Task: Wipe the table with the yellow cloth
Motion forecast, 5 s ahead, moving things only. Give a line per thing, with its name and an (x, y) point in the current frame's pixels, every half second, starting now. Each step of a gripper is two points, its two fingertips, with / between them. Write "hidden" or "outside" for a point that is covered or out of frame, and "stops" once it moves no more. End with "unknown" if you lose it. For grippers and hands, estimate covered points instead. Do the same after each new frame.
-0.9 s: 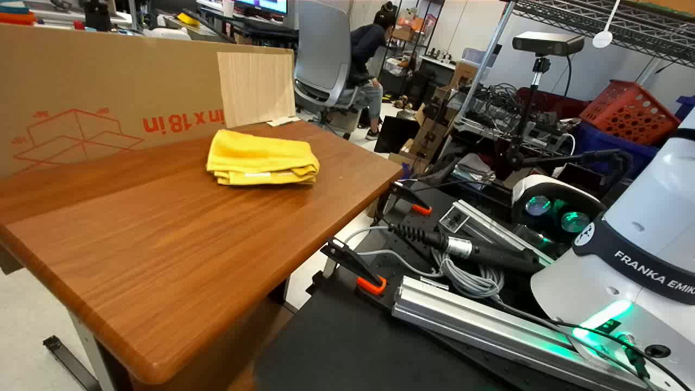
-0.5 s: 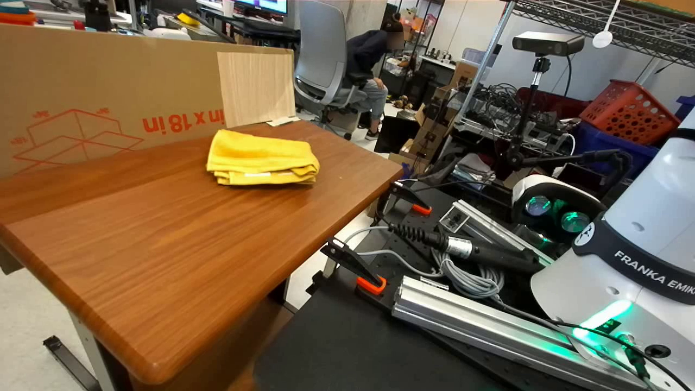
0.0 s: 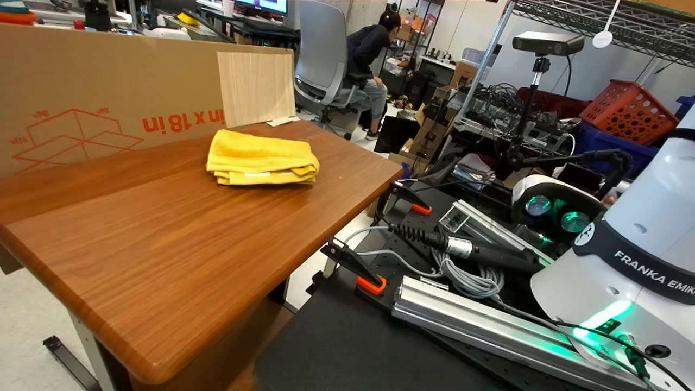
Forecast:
yellow folded cloth: (263, 159) (263, 159) (263, 159) (263, 159) (263, 159) (267, 157) (290, 150) (311, 146) (328, 148) (336, 162) (318, 194)
gripper: (491, 3)/outside (409, 24)/(371, 14) (351, 62)/(306, 55) (334, 74)/(287, 58) (316, 134)/(273, 118) (284, 151)/(236, 135) (295, 169)/(253, 156) (335, 156)/(302, 144) (351, 158)/(318, 149) (347, 168)/(309, 166) (335, 195)/(291, 208)

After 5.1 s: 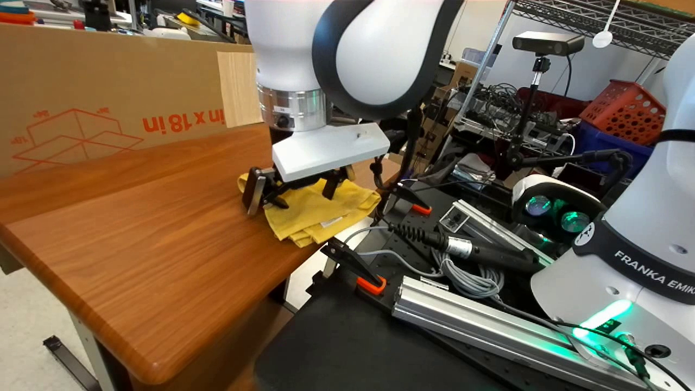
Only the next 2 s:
yellow folded cloth: (312, 203) (249, 239) (234, 240) (223, 240) (214, 239)
gripper: (327, 201)/(281, 218) (273, 230)/(206, 250) (221, 180)/(146, 175) (252, 163)/(203, 153) (239, 119)/(186, 99)

